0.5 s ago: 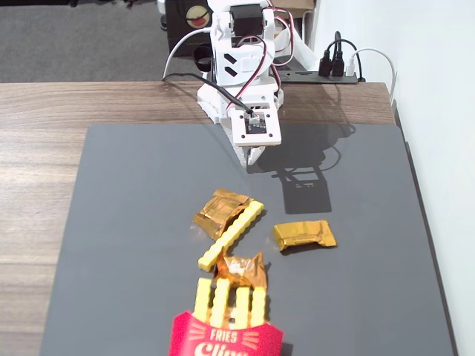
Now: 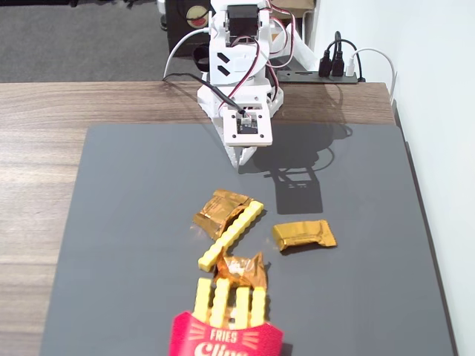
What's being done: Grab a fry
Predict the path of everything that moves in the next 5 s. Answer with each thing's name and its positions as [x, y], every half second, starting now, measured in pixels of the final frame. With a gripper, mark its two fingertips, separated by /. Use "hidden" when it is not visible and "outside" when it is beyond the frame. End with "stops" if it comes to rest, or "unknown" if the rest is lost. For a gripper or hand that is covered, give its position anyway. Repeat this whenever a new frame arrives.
yellow crinkle fry: [232, 235] [232, 235] [232, 235] [232, 235] [232, 235] [232, 235] [226, 231] [223, 230] [230, 201] [228, 168] [225, 148]
square gold candy wrapper: [222, 213] [222, 213] [222, 213] [222, 213] [222, 213] [222, 213] [209, 211] stops
gripper: [238, 165]/[238, 165] [237, 161]/[237, 161] [238, 160]/[238, 160] [247, 184]/[253, 186] [250, 205]/[270, 212] [253, 215]/[273, 221] [237, 210]/[256, 217] [237, 210]/[242, 211] [236, 176]/[242, 177] [227, 142]/[233, 143] [223, 126]/[230, 126]

